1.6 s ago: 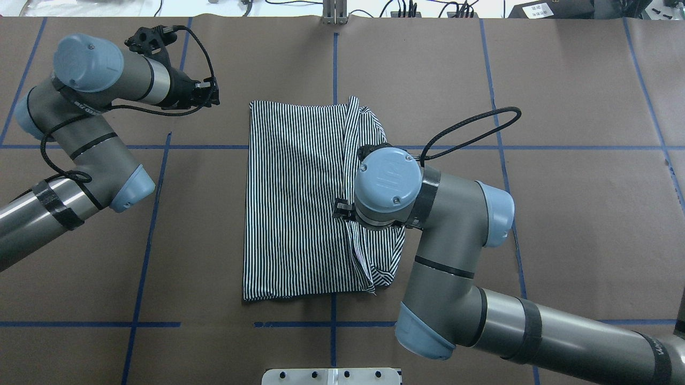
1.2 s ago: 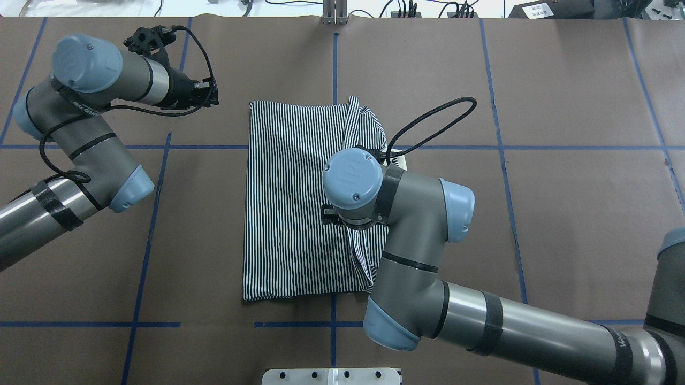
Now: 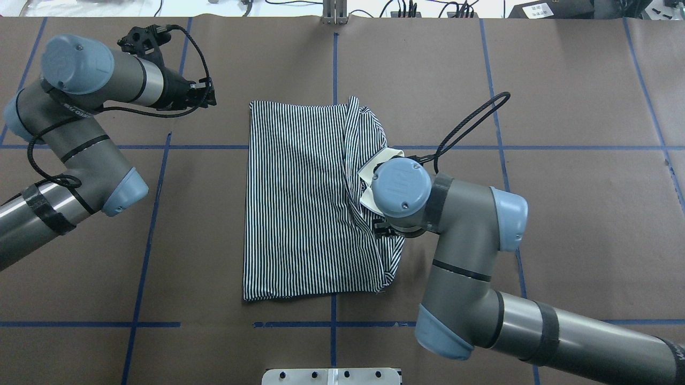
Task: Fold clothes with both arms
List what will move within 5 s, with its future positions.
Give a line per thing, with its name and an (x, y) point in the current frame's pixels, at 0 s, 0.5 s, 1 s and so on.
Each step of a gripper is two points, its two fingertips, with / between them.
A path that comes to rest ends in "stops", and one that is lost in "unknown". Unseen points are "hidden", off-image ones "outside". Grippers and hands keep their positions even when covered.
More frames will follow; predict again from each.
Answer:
robot's right gripper: (390, 234)/(430, 226) (411, 225)/(452, 216) (365, 196)/(404, 190) (346, 190)/(384, 186) (346, 193)/(383, 189) (367, 199)/(405, 194) (398, 191)/(437, 186) (396, 178)/(435, 173) (380, 188)/(420, 193) (377, 226)/(407, 249) (373, 247)/(400, 274)

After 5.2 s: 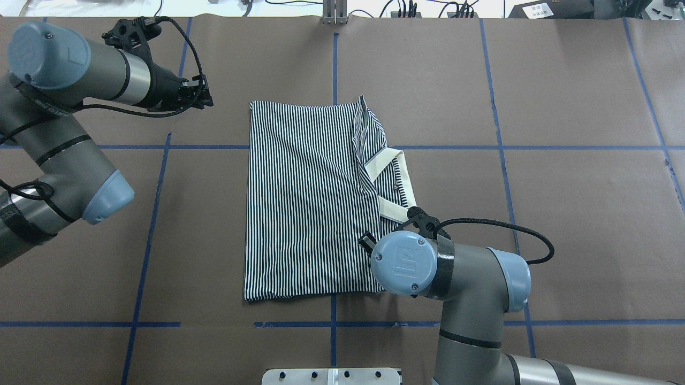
robot's left gripper: (204, 105)/(213, 102) (205, 104)/(213, 102) (205, 104)/(213, 101) (205, 105)/(214, 101) (245, 161)/(255, 155) (270, 273)/(282, 265) (254, 296)/(269, 286) (251, 300)/(267, 290) (251, 309)/(268, 299) (254, 316)/(267, 308) (261, 313)/(261, 312)
robot's right gripper: (373, 251)/(400, 278) (369, 254)/(393, 279) (373, 261)/(385, 273) (384, 268)/(386, 269) (389, 268)/(390, 270) stops

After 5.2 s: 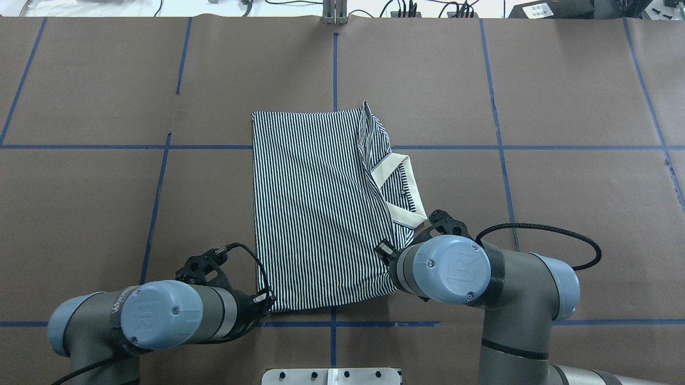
striped shirt with white collar: (329, 211) (340, 231) (346, 216) (348, 195) (349, 188) (347, 186) stops
robot's left gripper: (264, 312)/(264, 312) (260, 316)/(260, 316) (269, 267)/(269, 266) (264, 176)/(265, 176) (267, 154)/(268, 154) (267, 119)/(269, 118) (281, 123)/(281, 123) (301, 157)/(301, 157) (305, 170)/(305, 170) (305, 167)/(305, 167) (302, 140)/(302, 140)
robot's right gripper: (393, 270)/(395, 271) (399, 297)/(401, 299) (412, 255)/(413, 257) (405, 173)/(407, 175) (398, 142)/(399, 144) (393, 89)/(404, 106) (391, 71)/(414, 103) (375, 142)/(389, 158) (366, 178)/(366, 178) (366, 172)/(366, 172) (369, 128)/(369, 128)

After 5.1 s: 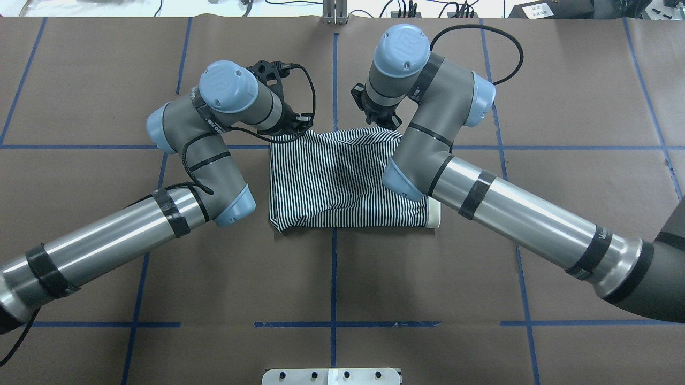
robot's left gripper: (300, 133)/(300, 133) (279, 100)/(279, 100) (179, 74)/(180, 74) (57, 55)/(57, 55) outside outside outside outside stops
robot's right gripper: (371, 121)/(371, 121) (392, 92)/(392, 92) (476, 78)/(480, 80) (579, 73)/(608, 81) (669, 85)/outside outside outside outside outside outside outside

